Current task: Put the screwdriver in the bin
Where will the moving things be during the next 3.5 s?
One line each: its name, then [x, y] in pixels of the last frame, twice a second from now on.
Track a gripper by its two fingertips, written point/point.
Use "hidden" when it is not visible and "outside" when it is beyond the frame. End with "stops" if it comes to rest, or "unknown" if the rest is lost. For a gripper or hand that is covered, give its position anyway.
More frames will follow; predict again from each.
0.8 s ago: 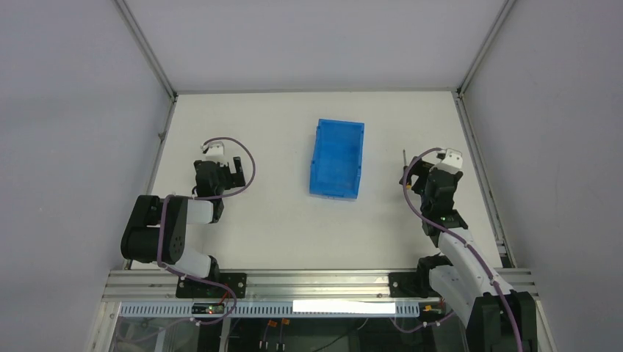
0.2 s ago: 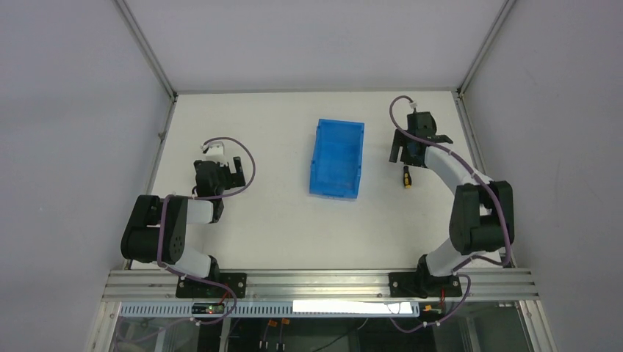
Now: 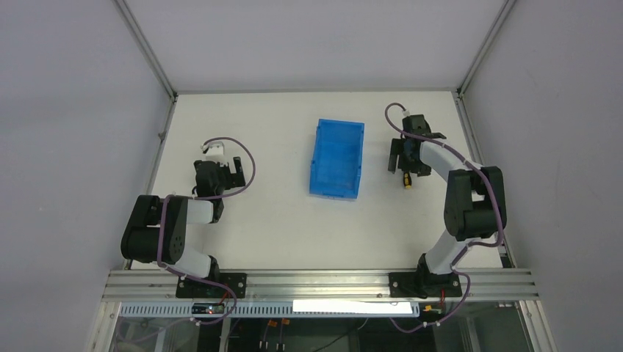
black and yellow screwdriver: [406, 170] [406, 167] [400, 154] [361, 136] [336, 146] [331, 167] stops
right gripper: [391, 172]/[422, 176] [398, 172]/[415, 174] [397, 162]/[405, 162] [358, 145]/[367, 145] [334, 154]/[342, 153] [328, 174]/[338, 172] [334, 173]/[354, 173] [362, 166]/[394, 169]

